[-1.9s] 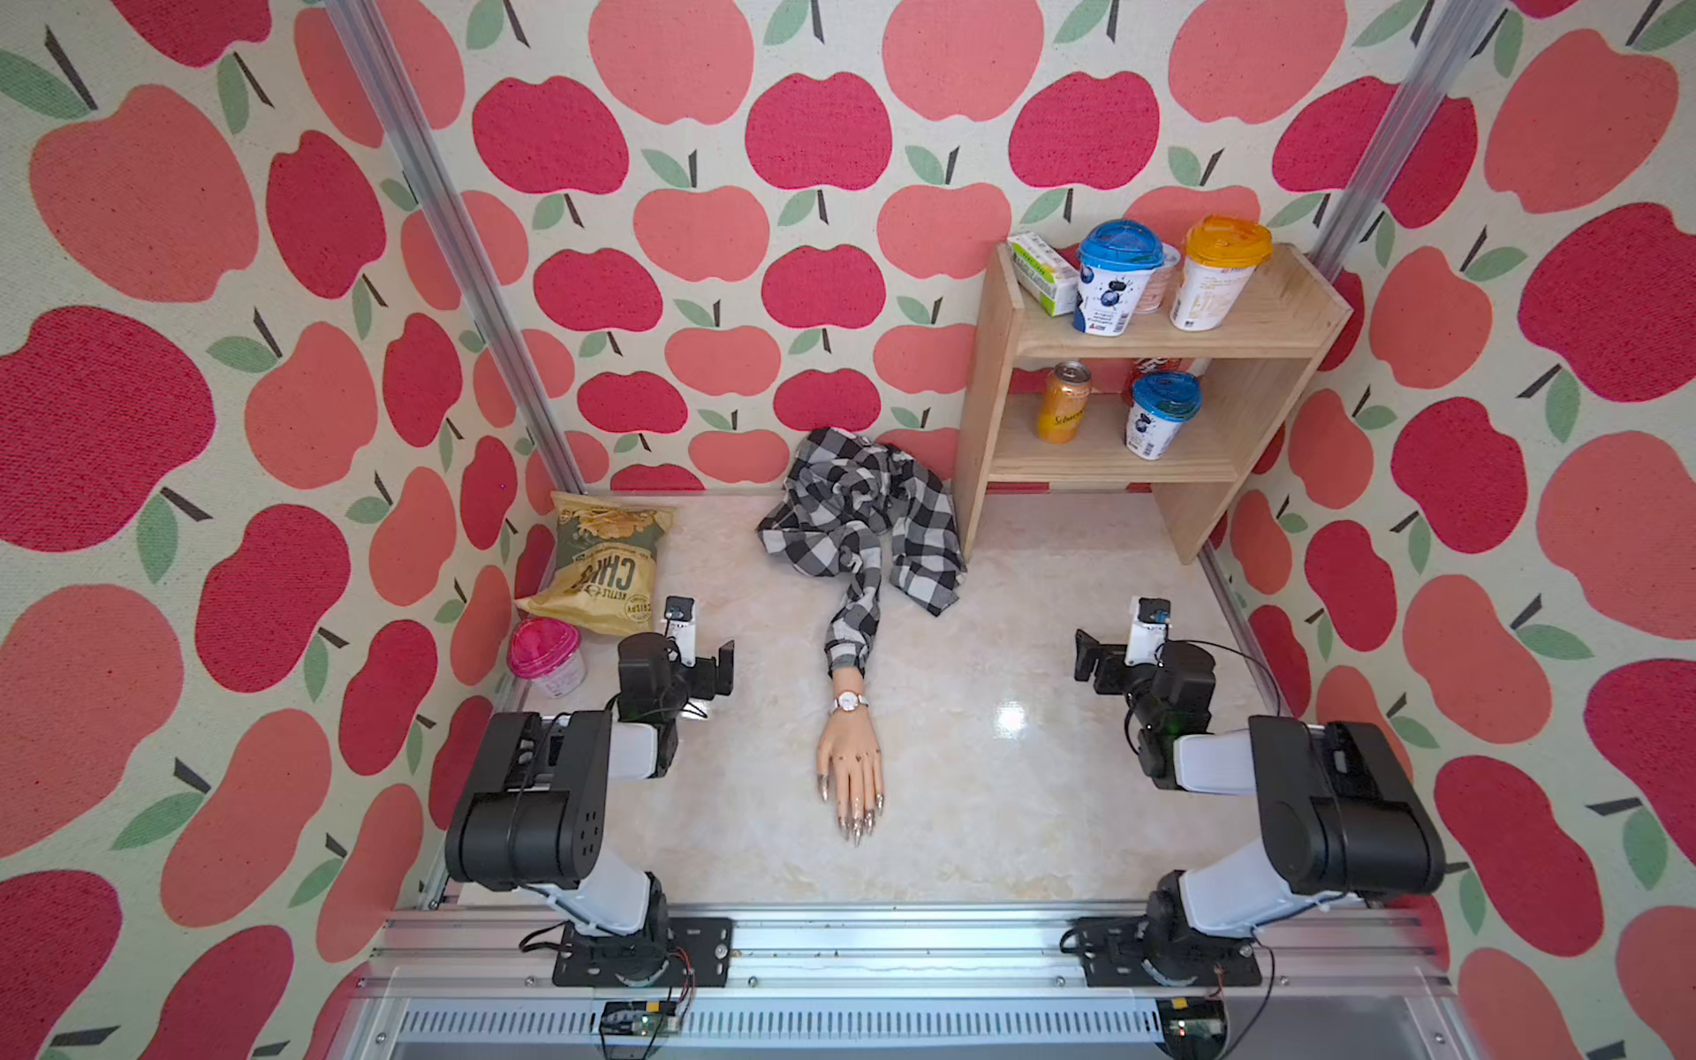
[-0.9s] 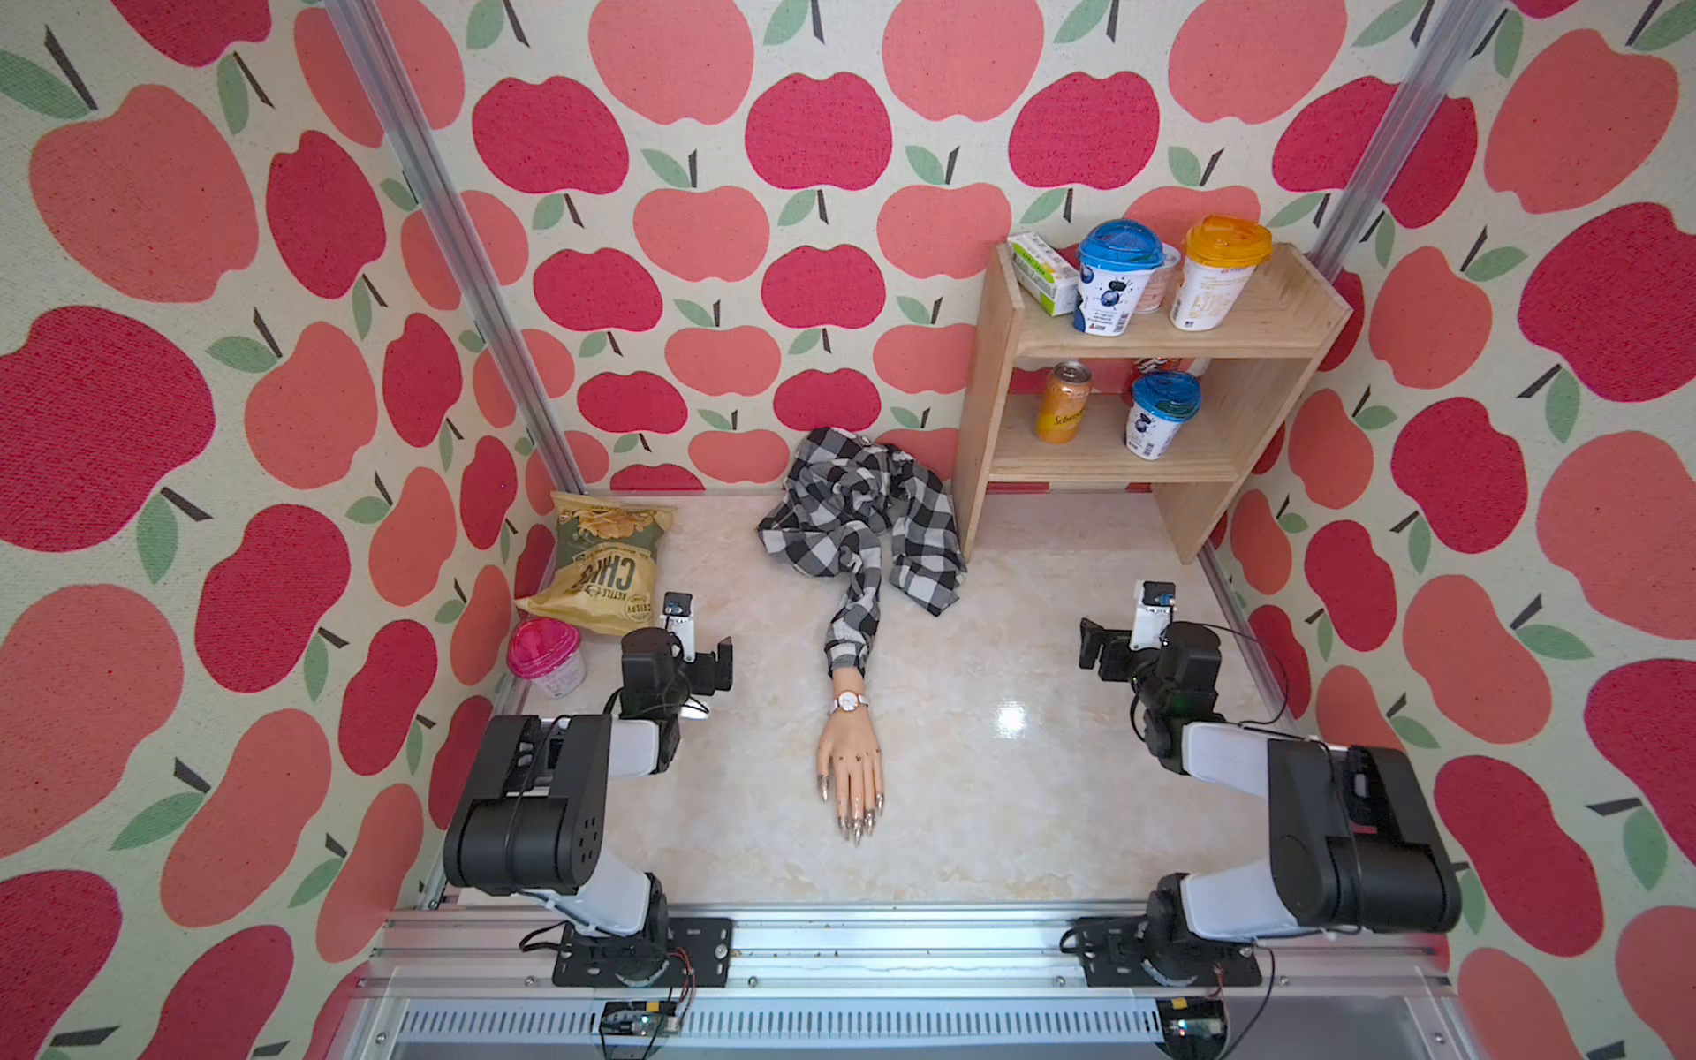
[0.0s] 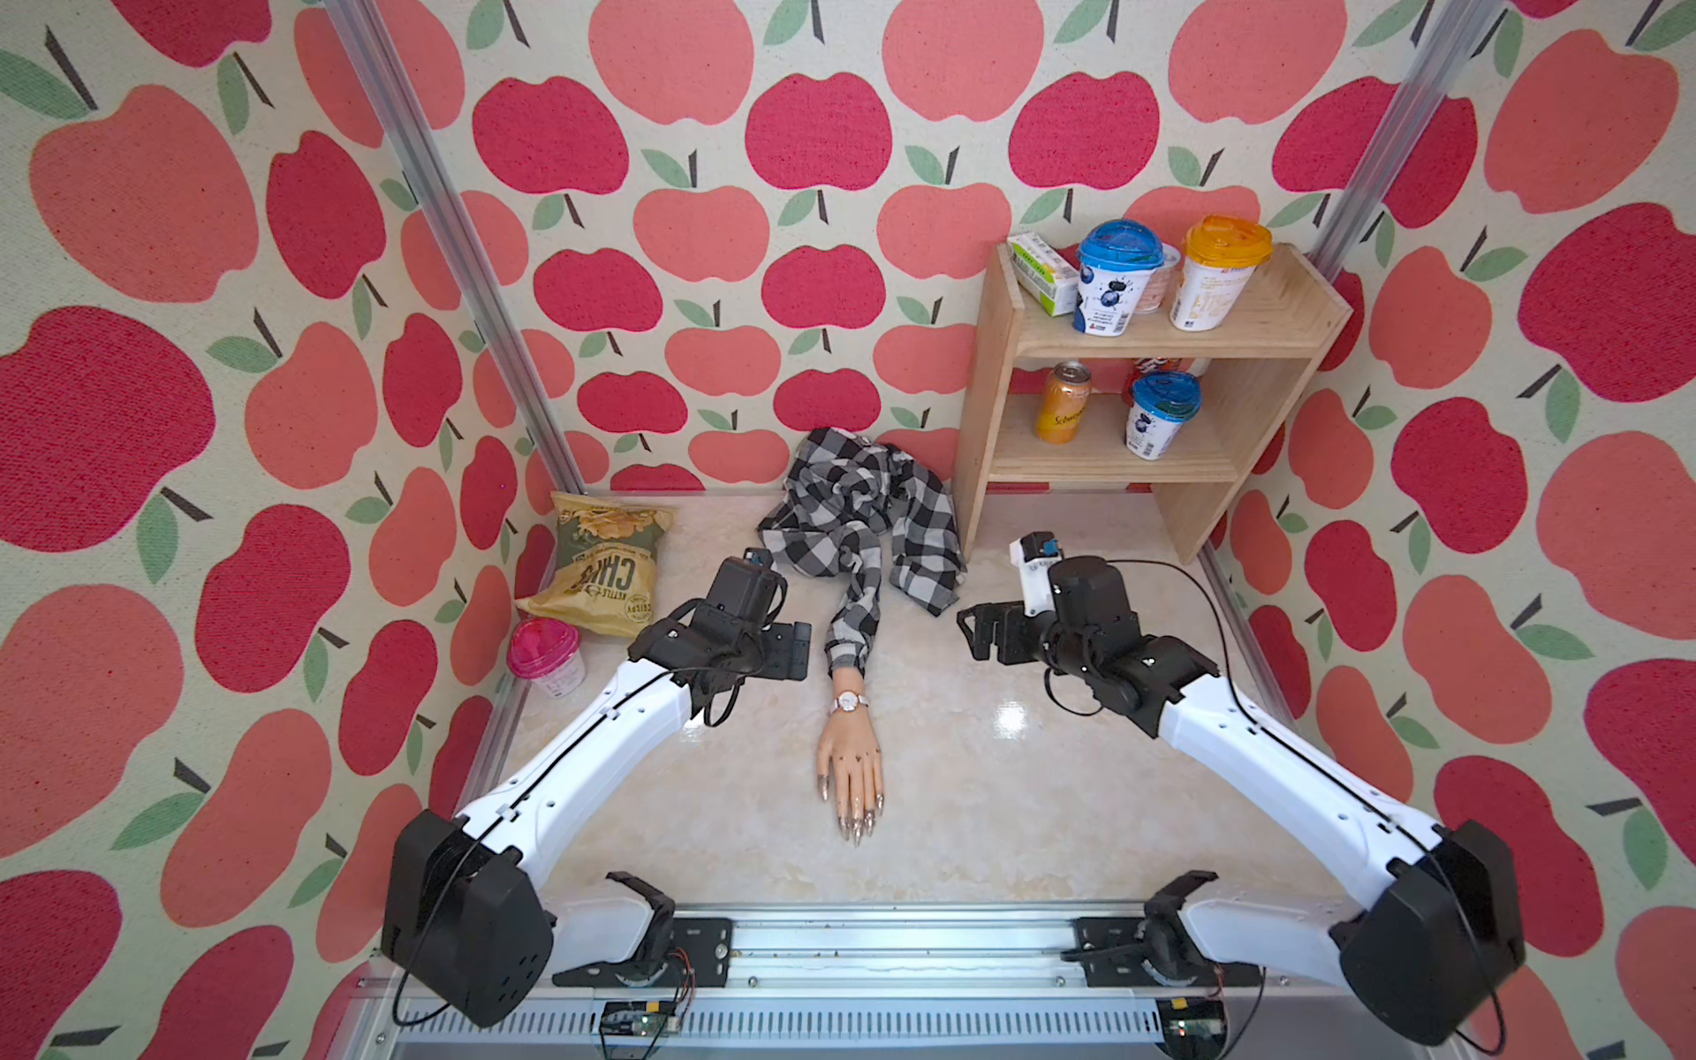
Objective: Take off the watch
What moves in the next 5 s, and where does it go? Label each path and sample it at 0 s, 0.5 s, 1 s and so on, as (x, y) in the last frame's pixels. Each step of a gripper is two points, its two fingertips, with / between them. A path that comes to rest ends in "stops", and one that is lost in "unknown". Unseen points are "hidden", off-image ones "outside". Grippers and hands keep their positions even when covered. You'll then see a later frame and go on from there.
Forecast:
mannequin hand: (848, 758) (848, 758) (848, 758) (848, 758) (850, 760) (859, 778) (861, 768) (859, 768) (882, 784) (893, 792) (893, 792)
robot's left gripper: (737, 637)/(802, 644) (704, 696)/(772, 689) (678, 704)/(748, 691) (680, 707)/(750, 696) (682, 707)/(751, 697) (684, 702)/(751, 690) (744, 691)/(794, 679) (786, 689)/(821, 668) (796, 714)/(834, 684) (792, 715)/(835, 693) (829, 692)/(864, 702)
robot's right gripper: (960, 617)/(1018, 612) (833, 725)/(895, 708) (803, 735)/(867, 723) (819, 733)/(881, 724) (824, 735)/(871, 730) (830, 751)/(874, 745) (828, 735)/(867, 732) (843, 722)/(871, 728) (847, 698)/(864, 703) (881, 715)/(907, 717) (921, 694)/(945, 689)

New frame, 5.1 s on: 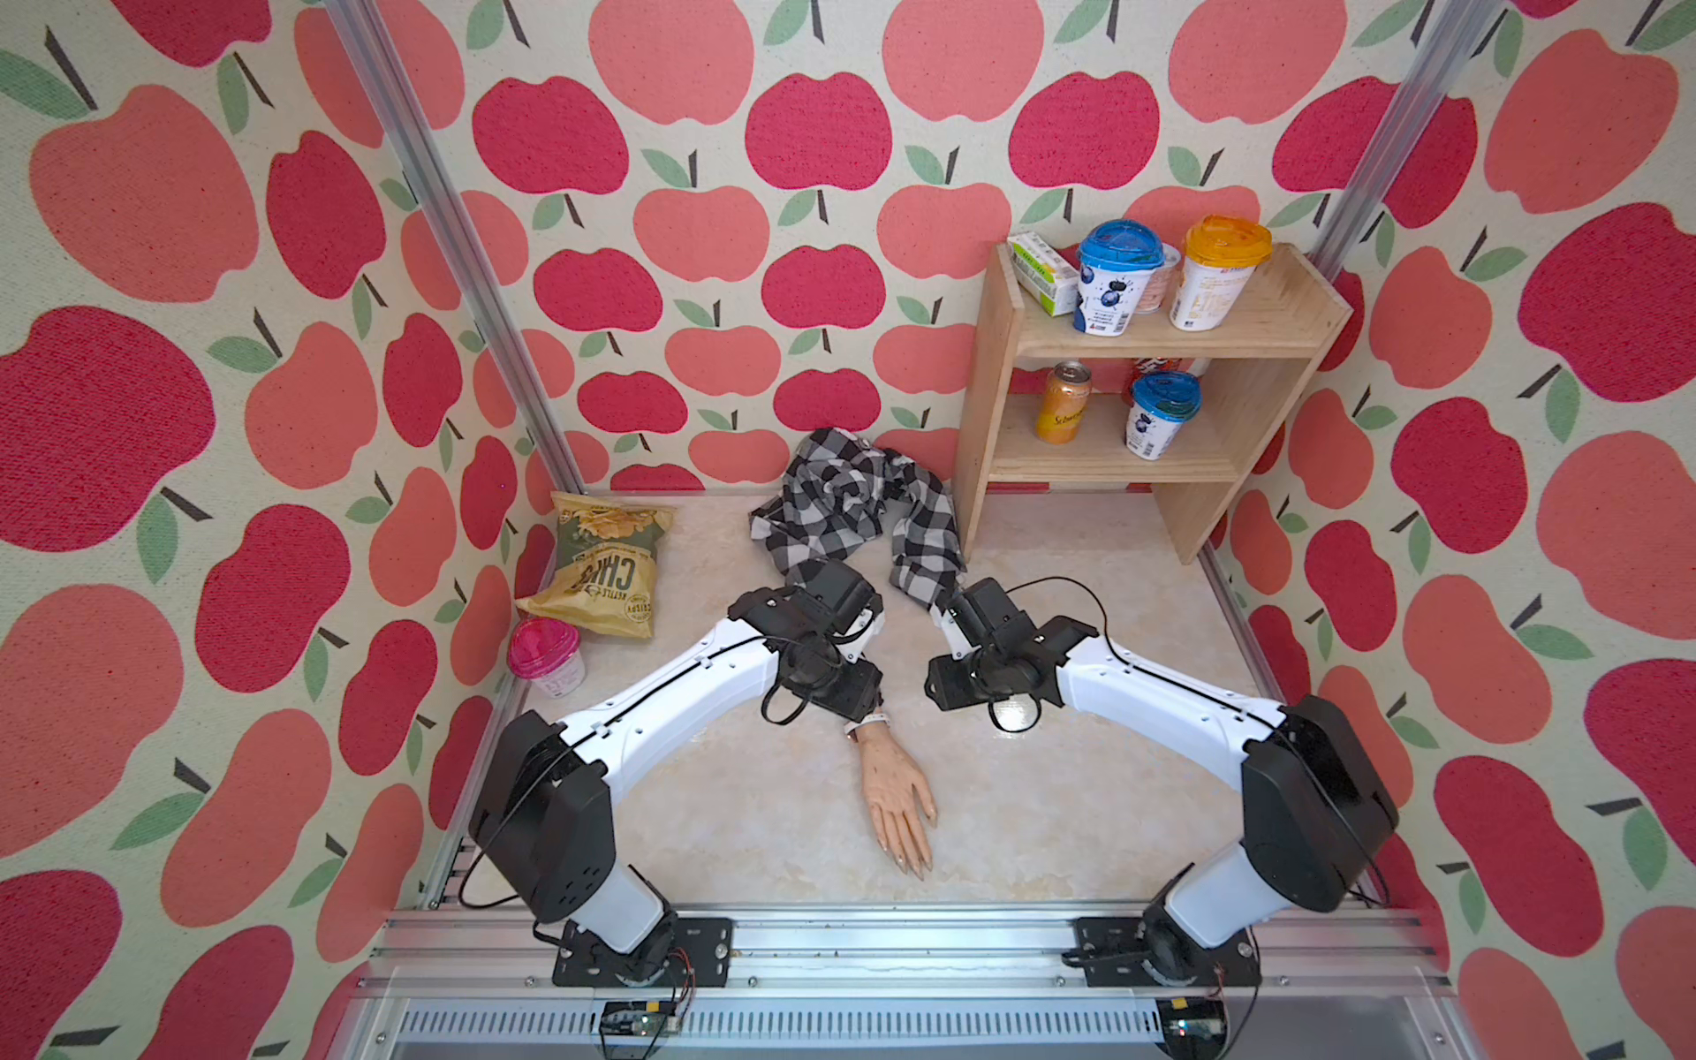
robot's left gripper: (840, 693)/(875, 708) (873, 702)/(895, 729) (881, 703)/(895, 725) (879, 708)/(889, 727) (882, 712)/(883, 714) (869, 710)/(870, 712) (853, 708)/(871, 732) (866, 689)/(888, 720) (873, 687)/(895, 726) (882, 692)/(897, 722) (886, 703)/(893, 715)
robot's right gripper: (928, 689)/(951, 685) (947, 714)/(972, 711) (948, 714)/(972, 712) (948, 713)/(973, 710) (953, 713)/(979, 710) (950, 714)/(976, 712) (924, 721)/(949, 718) (961, 683)/(988, 684) (968, 689)/(996, 691) (980, 697)/(1008, 700) (980, 699)/(1009, 702)

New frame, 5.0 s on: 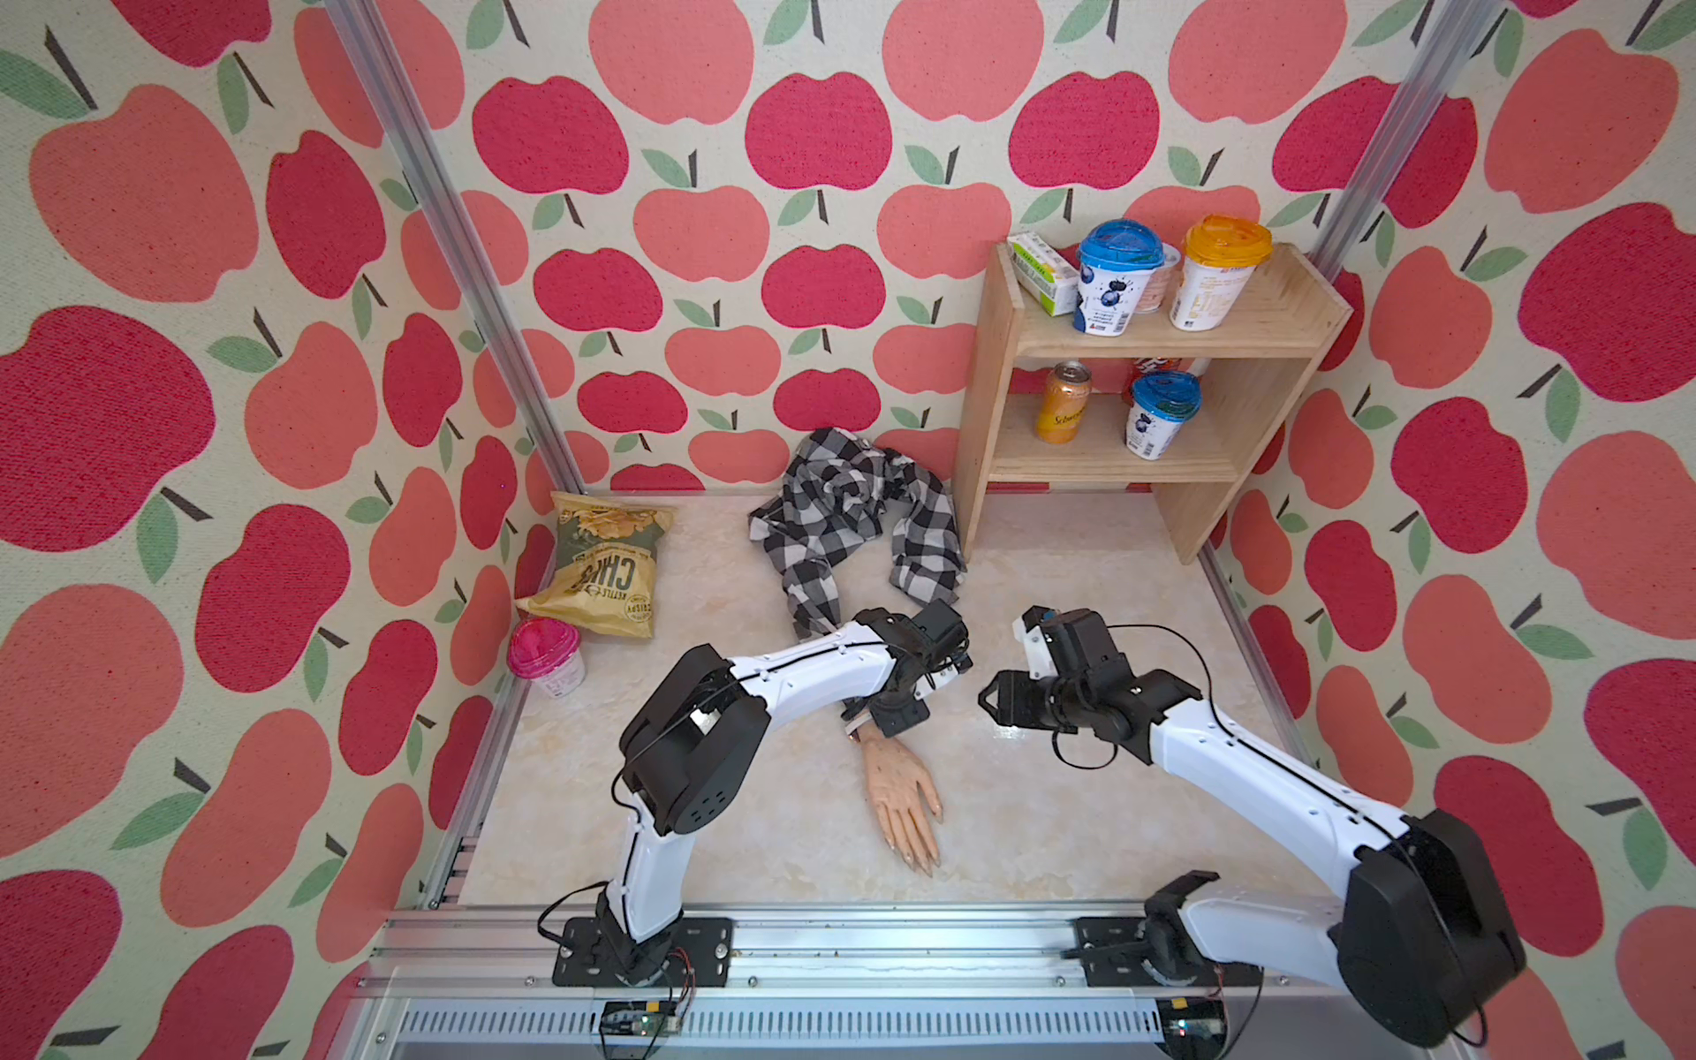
white-strap wristwatch: (869, 721) (859, 726) (853, 729) (853, 729) (855, 726) (853, 726) hidden hidden hidden (835, 724) (832, 726)
mannequin hand: (898, 790) (885, 798) (880, 798) (880, 800) (883, 792) (873, 798) (858, 803) stops
robot's left gripper: (886, 703)/(893, 715) (873, 712)/(881, 727) (868, 712)/(881, 736) (872, 718)/(873, 721) (866, 697)/(868, 699) (850, 715)/(852, 716) (840, 720)/(841, 721) (835, 721)/(836, 722) (812, 709)/(814, 709) (772, 719)/(805, 724) (750, 712)/(786, 715)
robot's right gripper: (980, 699)/(1009, 702) (981, 698)/(1009, 702) (981, 697)/(1009, 701) (979, 698)/(1008, 702) (935, 718)/(963, 717) (880, 721)/(909, 720) (852, 738)/(879, 739) (836, 735)/(859, 738) (828, 736)/(850, 739) (853, 701)/(880, 703) (842, 706)/(871, 713)

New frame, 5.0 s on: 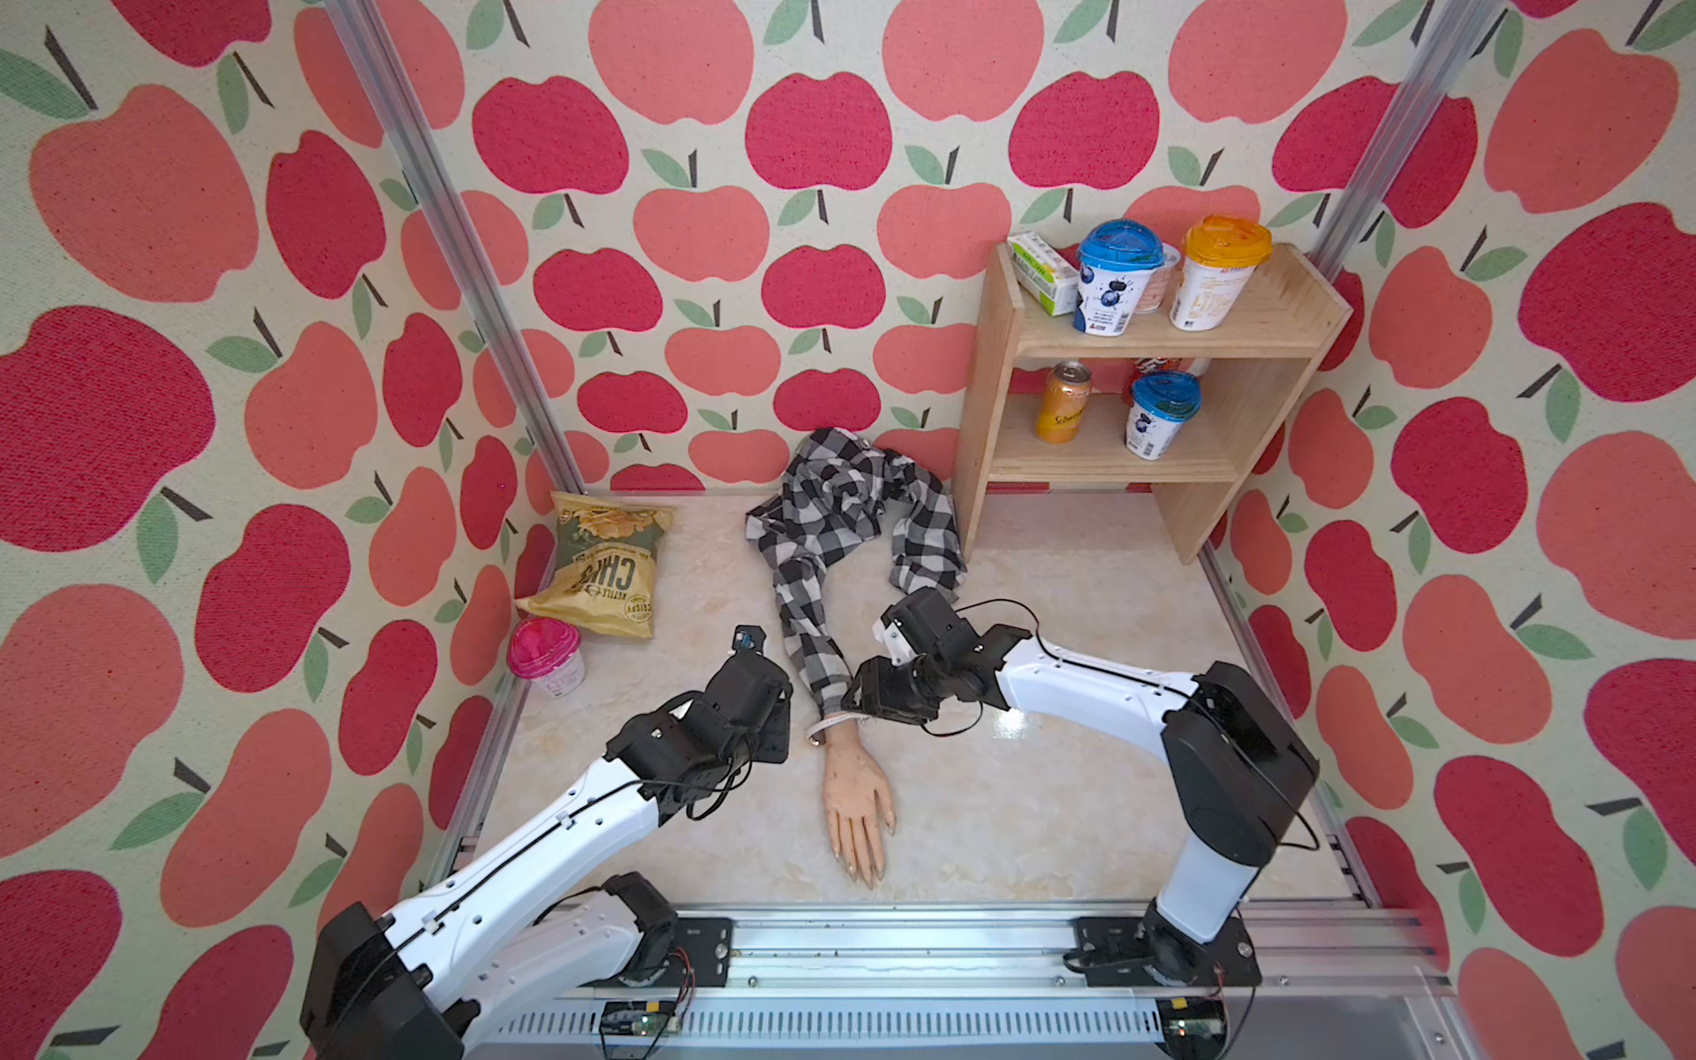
white-strap wristwatch: (832, 726) (832, 726) (832, 726) (834, 724) (835, 723) (835, 723) (830, 726) (830, 721) (836, 720) (866, 732) (943, 817)
robot's left gripper: (750, 712)/(786, 715) (747, 715)/(783, 718) (748, 713)/(785, 716) (750, 711)/(786, 715) (751, 713)/(787, 718) (751, 713)/(788, 718) (751, 714)/(788, 718) (744, 713)/(781, 716) (710, 691)/(748, 688) (718, 692)/(756, 688) (755, 689)/(791, 690)
robot's right gripper: (843, 705)/(872, 712) (843, 718)/(868, 730) (835, 712)/(858, 724) (834, 700)/(854, 712) (838, 702)/(852, 711) (839, 702)/(854, 712) (846, 710)/(850, 713) (835, 698)/(836, 698) (782, 678)/(783, 678) (862, 686)/(863, 686) (934, 786)/(935, 786)

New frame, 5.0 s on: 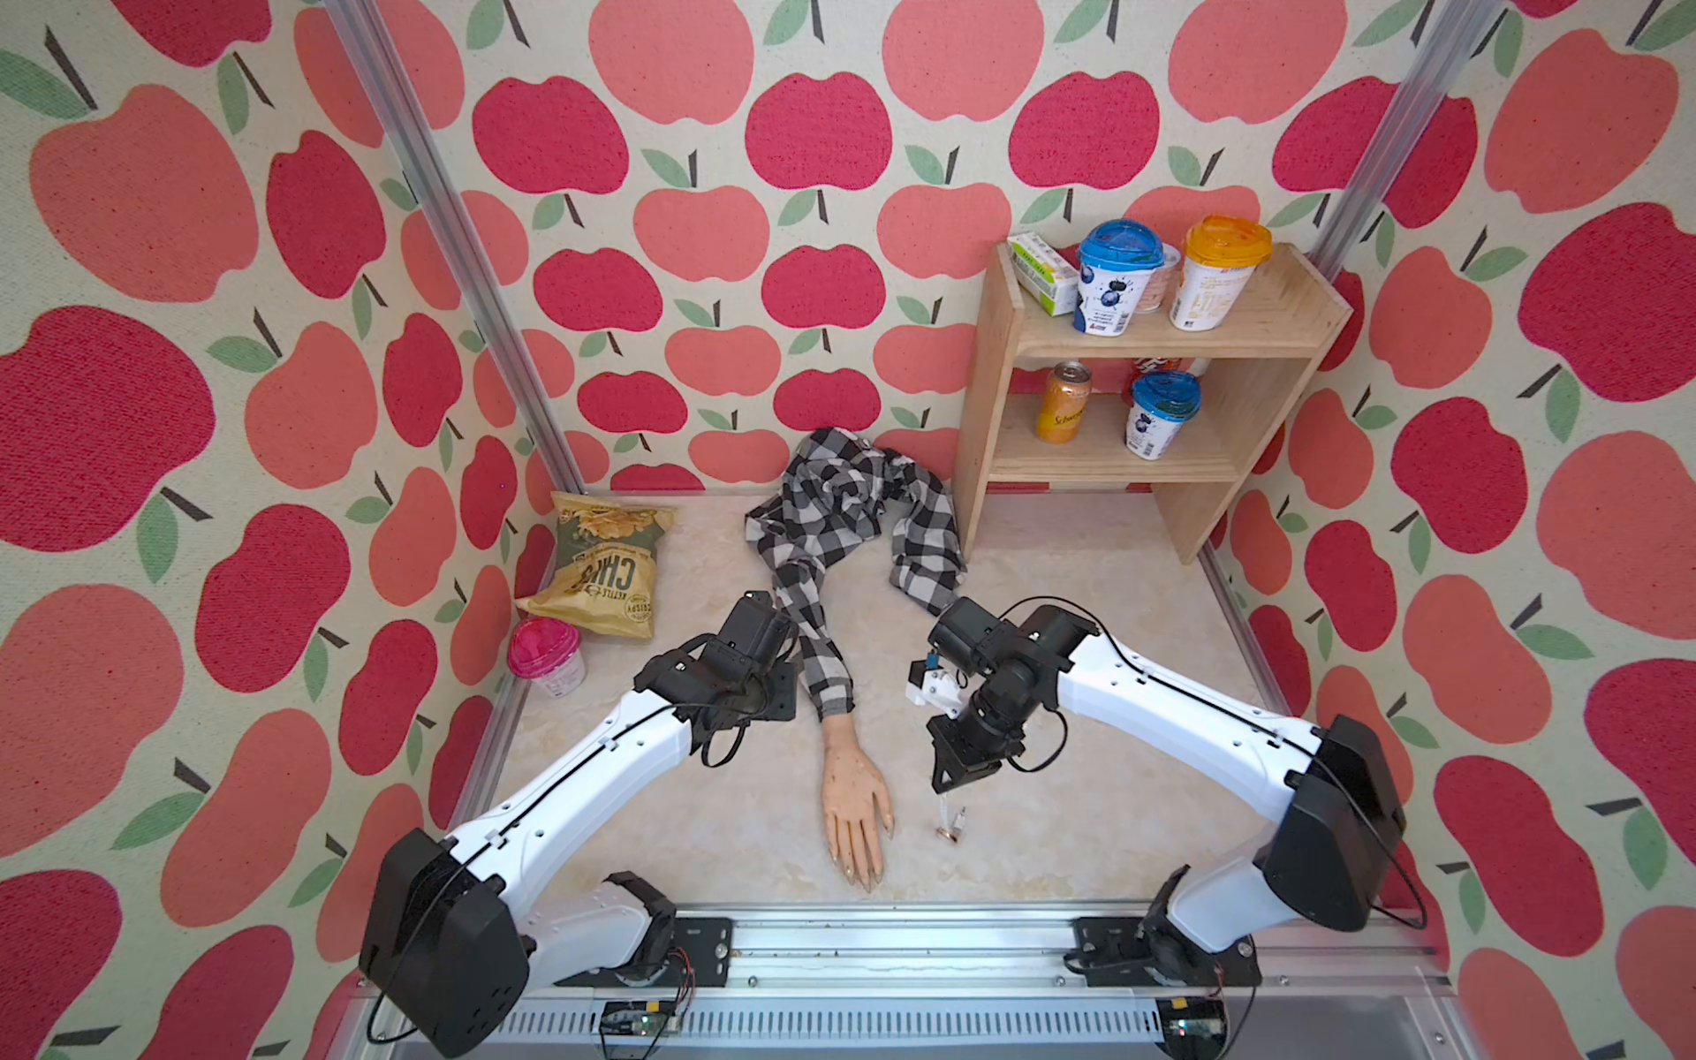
white-strap wristwatch: (949, 824) (930, 782) (922, 867) (909, 774) (920, 737) (934, 716) stops
robot's left gripper: (755, 688)/(792, 689) (764, 674)/(801, 676) (770, 676)/(806, 680) (774, 668)/(810, 671) (782, 657)/(818, 662) (788, 651)/(824, 656) (771, 648)/(818, 653) (727, 608)/(795, 606) (654, 676)/(716, 671) (671, 637)/(730, 641) (669, 636)/(728, 641)
robot's right gripper: (937, 787)/(938, 787) (927, 746)/(928, 746) (926, 812)/(926, 812) (912, 727)/(913, 728) (939, 681)/(940, 681) (958, 665)/(972, 662) (974, 596)/(994, 591) (978, 577)/(1046, 560) (1065, 620)/(1136, 621) (1111, 634)/(1181, 642) (1083, 637)/(1145, 641)

